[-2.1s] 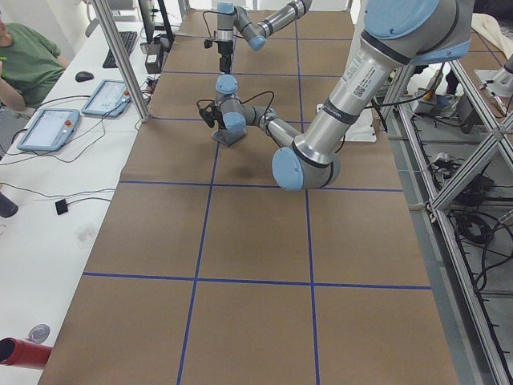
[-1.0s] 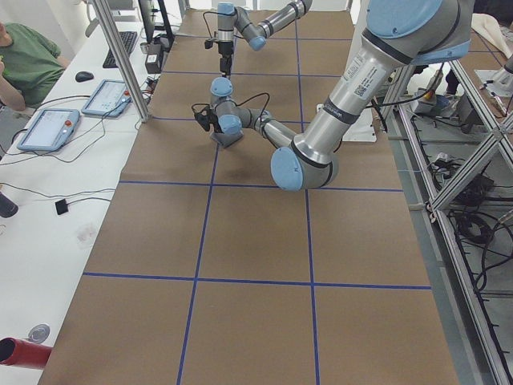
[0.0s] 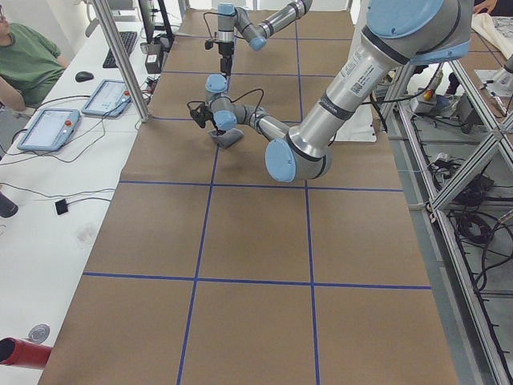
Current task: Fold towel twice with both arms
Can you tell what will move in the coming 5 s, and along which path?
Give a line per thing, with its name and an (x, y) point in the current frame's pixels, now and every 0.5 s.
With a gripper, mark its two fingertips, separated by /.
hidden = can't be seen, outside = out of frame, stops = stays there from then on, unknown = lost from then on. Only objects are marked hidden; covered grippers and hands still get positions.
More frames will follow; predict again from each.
robot's left gripper: (218, 134)/(207, 121) (217, 137)/(206, 124) (215, 135)/(204, 122) (212, 136)/(202, 123) (210, 131)/(199, 118) (204, 125)/(194, 111) (194, 121)/(185, 106) (184, 125)/(180, 111) (177, 158)/(180, 142) (177, 206)/(185, 184) (198, 262)/(207, 236)
robot's right gripper: (225, 80)/(229, 76) (225, 80)/(228, 76) (224, 78)/(227, 74) (223, 77)/(227, 73) (222, 77)/(226, 73) (219, 73)/(224, 69) (213, 62)/(217, 56) (213, 48)/(213, 38) (218, 24)/(216, 16) (223, 11)/(223, 5) (231, 13)/(231, 6)

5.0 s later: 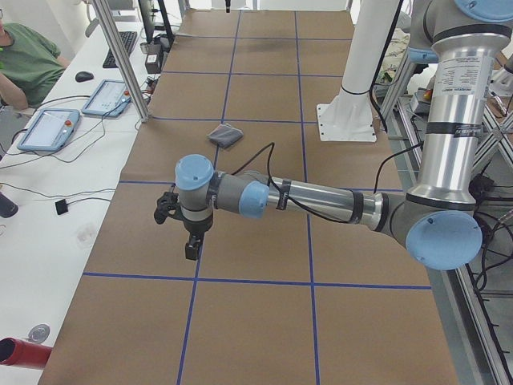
robot's left gripper: (196, 257)/(205, 231) (212, 282)/(219, 253) (215, 278)/(220, 249) stops
robot's right gripper: (230, 12)/(229, 6) (240, 10)/(241, 4) (242, 8)/(243, 2) (245, 5)/outside (249, 1)/outside (251, 1)/outside (254, 3)/outside stops

